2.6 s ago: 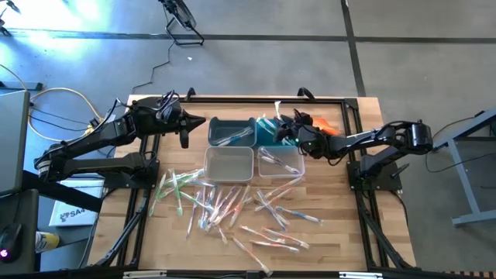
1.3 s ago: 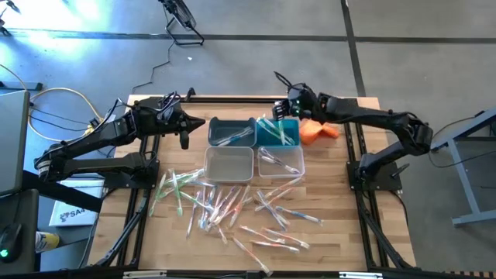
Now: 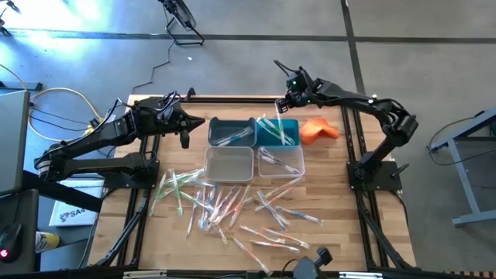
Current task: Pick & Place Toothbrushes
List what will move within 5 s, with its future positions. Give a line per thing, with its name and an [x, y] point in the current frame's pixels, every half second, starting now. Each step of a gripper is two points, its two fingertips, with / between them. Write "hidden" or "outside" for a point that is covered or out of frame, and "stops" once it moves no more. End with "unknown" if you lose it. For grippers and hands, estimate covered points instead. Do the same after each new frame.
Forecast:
robot's right gripper: [286, 101]/[286, 101] [280, 105]/[280, 105] [273, 110]/[273, 110] [266, 119]/[266, 119] [268, 110]/[268, 110] [284, 90]/[284, 90] [299, 102]/[299, 102] [294, 128]/[294, 128] [287, 146]/[287, 145] [296, 176]/[296, 175] [300, 190]/[302, 183]

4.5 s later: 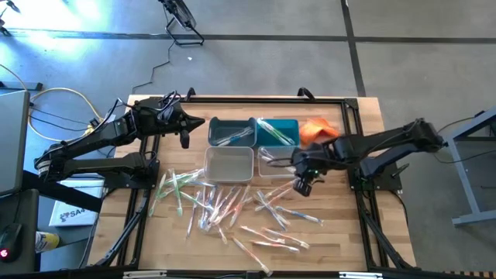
blue wrapped toothbrush: [299, 215] [299, 215] [299, 215] [299, 215] [299, 215] [299, 215] [299, 214] [300, 213] [299, 205] [289, 180] [275, 147]
robot's right gripper: [296, 176]/[296, 175] [300, 190]/[302, 183] [308, 205]/[310, 199] [309, 215]/[311, 208] [310, 220]/[311, 214] [308, 223]/[310, 217] [310, 221]/[311, 217] [311, 219]/[312, 218] [312, 217]/[312, 216] [297, 190]/[297, 189] [284, 153]/[284, 152]

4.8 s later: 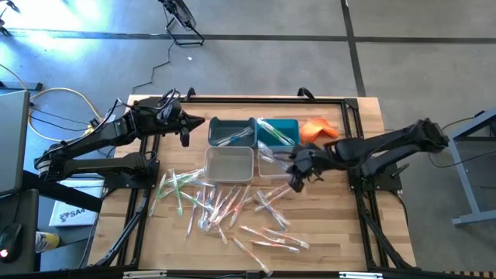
blue wrapped toothbrush: [277, 160] [271, 128] [267, 110] [263, 112] [259, 119] [259, 118] [258, 118] [252, 122] [245, 128] [242, 131] [242, 131]
robot's left gripper: [205, 120]/[205, 120] [205, 114]/[205, 114] [206, 117]/[206, 117] [229, 119]/[229, 119] [233, 112]/[233, 112] [232, 108]/[233, 115] [238, 110]/[237, 116] [242, 112]/[241, 119] [244, 119]/[243, 125] stops
robot's right gripper: [287, 170]/[287, 170] [277, 138]/[278, 137] [268, 118]/[268, 117] [264, 121]/[265, 121] [262, 128]/[262, 127] [261, 127]/[261, 126] [259, 127]/[260, 126] [256, 131]/[257, 131] [247, 139]/[247, 138] stops

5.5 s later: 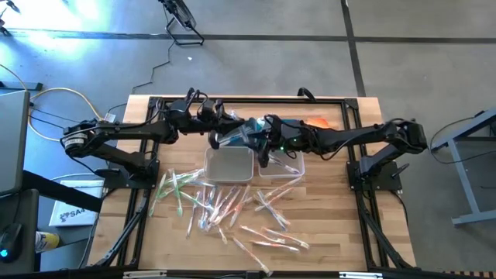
blue wrapped toothbrush: [242, 132] [241, 132] [240, 131] [236, 123] [231, 115] [228, 113] [228, 119] [229, 124] [231, 127] stops
robot's left gripper: [245, 122]/[244, 123] [244, 123]/[244, 124] [245, 124]/[244, 124] [244, 124]/[244, 125] [239, 109]/[239, 109] [233, 101]/[233, 101] [236, 111]/[236, 111] [237, 116]/[237, 117] [237, 122]/[238, 122] stops
robot's right gripper: [244, 143]/[247, 136] [267, 136]/[271, 126] [290, 133]/[292, 127] [299, 133]/[299, 133] stops

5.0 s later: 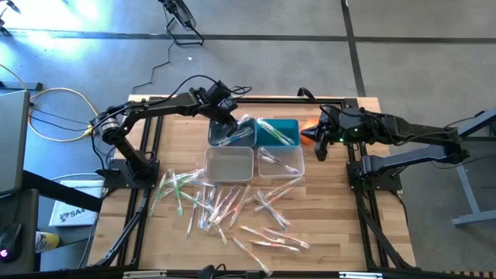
robot's left gripper: [235, 122]/[237, 125] [235, 121]/[238, 125] [237, 120]/[239, 123] [239, 118]/[240, 118] [231, 102]/[231, 102] [220, 109]/[220, 109] [207, 122]/[207, 122] [187, 128]/[187, 128] stops
robot's right gripper: [301, 133]/[301, 133] [301, 133]/[301, 133] [301, 133]/[301, 133] [301, 133]/[301, 133] [301, 131]/[301, 131] [301, 131]/[301, 131] [301, 131]/[301, 131] [296, 134]/[296, 133] [291, 138]/[291, 138] [289, 149]/[289, 149] [282, 161]/[282, 161]

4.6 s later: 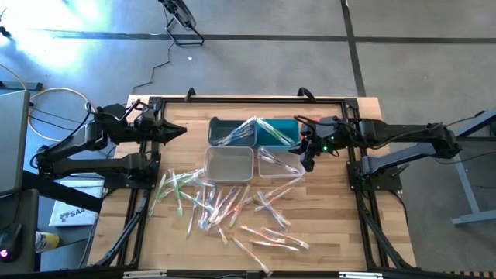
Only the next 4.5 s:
robot's right gripper: [288, 151]/[288, 150] [279, 163]/[279, 162] [265, 179]/[265, 179] [276, 200]/[276, 200] [272, 204]/[275, 201] [266, 209]/[271, 204] [266, 206]/[271, 201] [268, 210]/[273, 205] [270, 209]/[273, 206] [268, 208]/[269, 208]

